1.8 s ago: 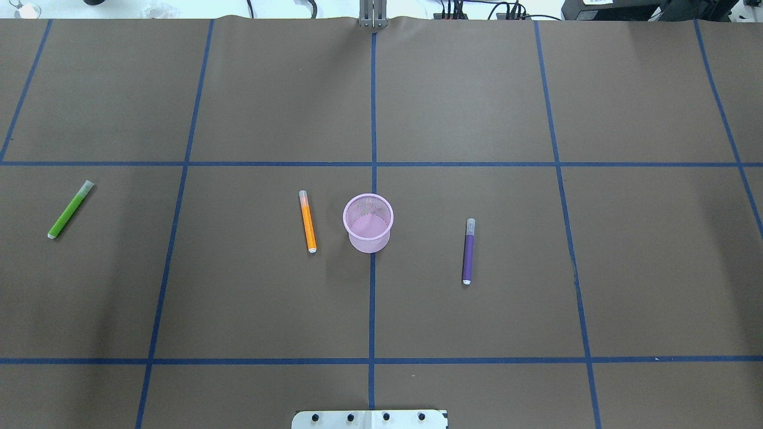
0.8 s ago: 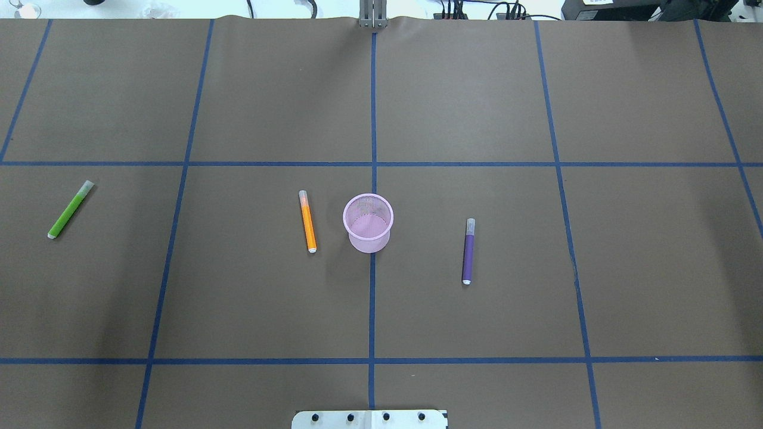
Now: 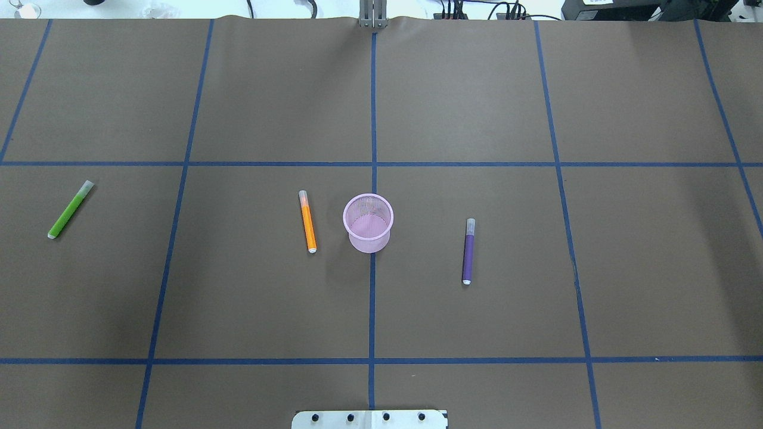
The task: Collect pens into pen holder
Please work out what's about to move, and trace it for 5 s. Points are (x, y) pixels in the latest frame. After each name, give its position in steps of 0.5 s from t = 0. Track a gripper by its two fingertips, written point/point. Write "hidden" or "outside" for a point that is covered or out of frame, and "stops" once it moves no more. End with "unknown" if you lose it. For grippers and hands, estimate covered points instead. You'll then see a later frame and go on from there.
yellow pen: hidden hidden hidden hidden hidden hidden hidden hidden hidden (719, 105) (655, 102)
robot's right gripper: outside outside outside outside outside outside outside outside outside (730, 99)/(736, 96) (625, 92)/(632, 89)

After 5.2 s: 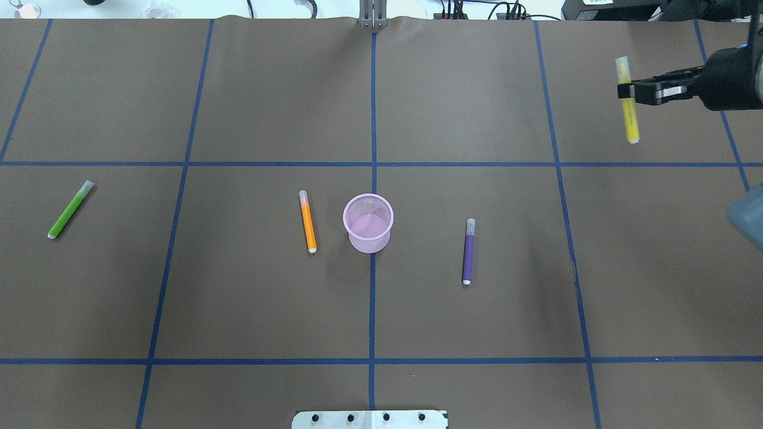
yellow pen: (627, 100) (499, 133) (383, 165) (373, 179) hidden (367, 214) stops
robot's left gripper: outside outside outside outside outside outside (5, 133)/(44, 150) (43, 164)/(80, 180) (67, 180)/(99, 196) (88, 192)/(98, 197) (97, 191)/(103, 194)
robot's right gripper: (581, 90)/(588, 87) (448, 117)/(456, 115) (375, 160)/(384, 157) (365, 177)/(374, 175) (349, 188)/(370, 182) (335, 184)/(384, 172) (384, 147)/(431, 142) (471, 108)/(519, 109) (529, 97)/(578, 95) stops

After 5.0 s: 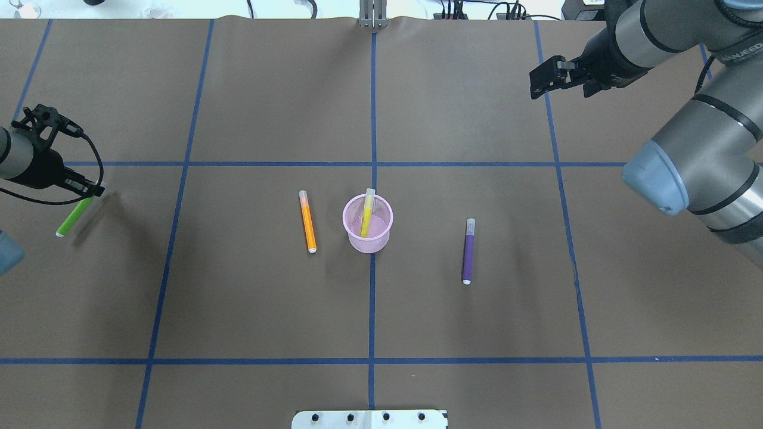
green pen: (80, 209) (131, 172) (204, 136) (293, 160) (365, 180) (365, 184) (368, 208) (368, 214) stops
robot's left gripper: (99, 189)/(105, 193) (148, 150)/(153, 155) (241, 106)/(246, 111) (352, 135)/(357, 142) (372, 156)/(377, 162) (371, 156)/(376, 162) (365, 149)/(388, 174) (350, 143)/(381, 168) (300, 125)/(332, 144) (193, 87)/(226, 100) (155, 86)/(187, 102)
robot's right gripper: (534, 95)/(582, 93) (536, 96)/(585, 94) (536, 96)/(585, 93) (536, 95)/(584, 92) (534, 95)/(583, 92) (534, 96)/(583, 93) (532, 95)/(581, 92) (520, 105)/(569, 107) (504, 137)/(552, 141) (475, 186)/(521, 191) (460, 223)/(501, 228)

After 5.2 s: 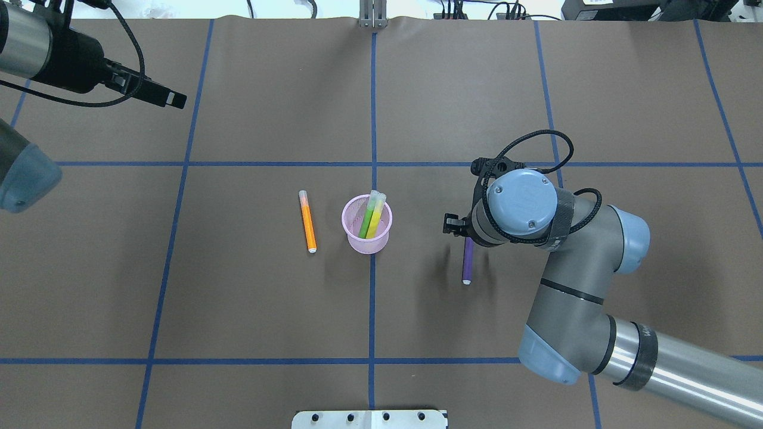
purple pen: (469, 251) (469, 251) (468, 248) (458, 216) (448, 184) (421, 167) (391, 166) (377, 180) (356, 220) stops
robot's left gripper: (153, 86)/(185, 103) (149, 88)/(181, 106) (145, 90)/(177, 109) (143, 96)/(175, 114) (147, 107)/(178, 125) (169, 129)/(200, 147) (174, 133)/(204, 149) (174, 134)/(204, 150) (176, 134)/(207, 150) (200, 158)/(236, 164) (246, 185)/(289, 179)
robot's right gripper: (458, 232)/(495, 237) (460, 249)/(487, 252) (463, 251)/(477, 253) (463, 240)/(472, 241) (447, 187)/(456, 188) (417, 151)/(426, 153) (383, 171)/(392, 173) (371, 183)/(382, 185) (352, 185)/(394, 190) (372, 153)/(423, 161) (445, 107)/(497, 114)

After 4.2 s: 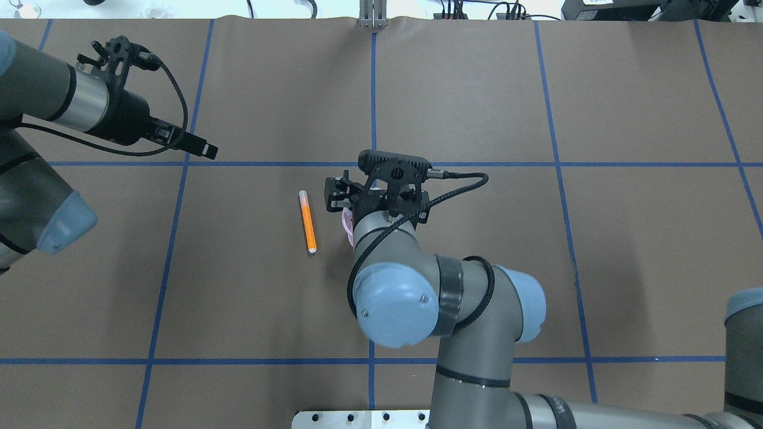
orange pen: (308, 222) (308, 222) (308, 222) (308, 222) (308, 222) (308, 220) (308, 206) (321, 180) (361, 162) (383, 154) (381, 157)
robot's left gripper: (184, 141)/(216, 154) (215, 169)/(255, 169) (268, 194)/(311, 185) (283, 209)/(321, 201) (292, 213)/(315, 209) (297, 214)/(311, 211) (301, 209)/(309, 207) (316, 162)/(324, 162) (363, 135)/(372, 135) (388, 140)/(397, 142) (384, 142)/(392, 146)
robot's right gripper: (349, 176)/(401, 184) (403, 133)/(453, 141) (483, 93)/(535, 97) (530, 83)/(581, 83) (541, 80)/(592, 79) (544, 80)/(596, 79) (547, 79)/(598, 78) (553, 76)/(605, 75) (571, 71)/(622, 69) (577, 69)/(628, 67) (578, 70)/(629, 67)

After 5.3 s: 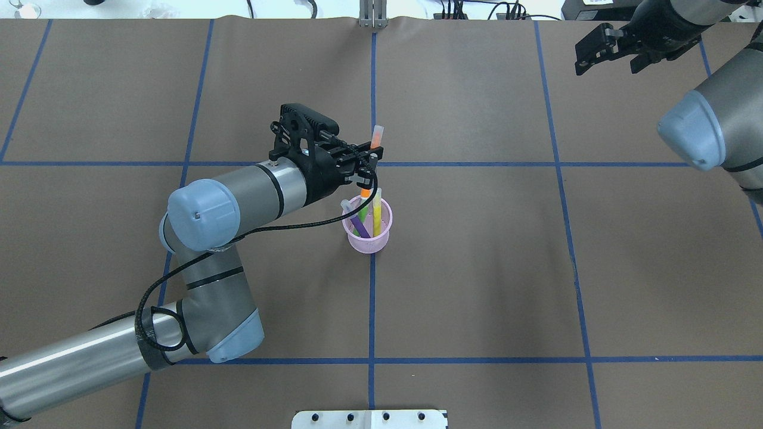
orange pen: (372, 162) (374, 184) (377, 206) (378, 216) stops
robot's left gripper: (375, 147)/(383, 151) (377, 165)/(384, 169) (379, 174)/(393, 182) (352, 169)/(388, 190) (274, 156)/(311, 174) (148, 131)/(184, 149) outside/(26, 136) outside outside outside outside
robot's right gripper: (579, 71)/(630, 69) (579, 71)/(630, 69) (579, 71)/(630, 69) (598, 63)/(650, 59) (689, 66)/(738, 57) outside outside outside outside outside outside

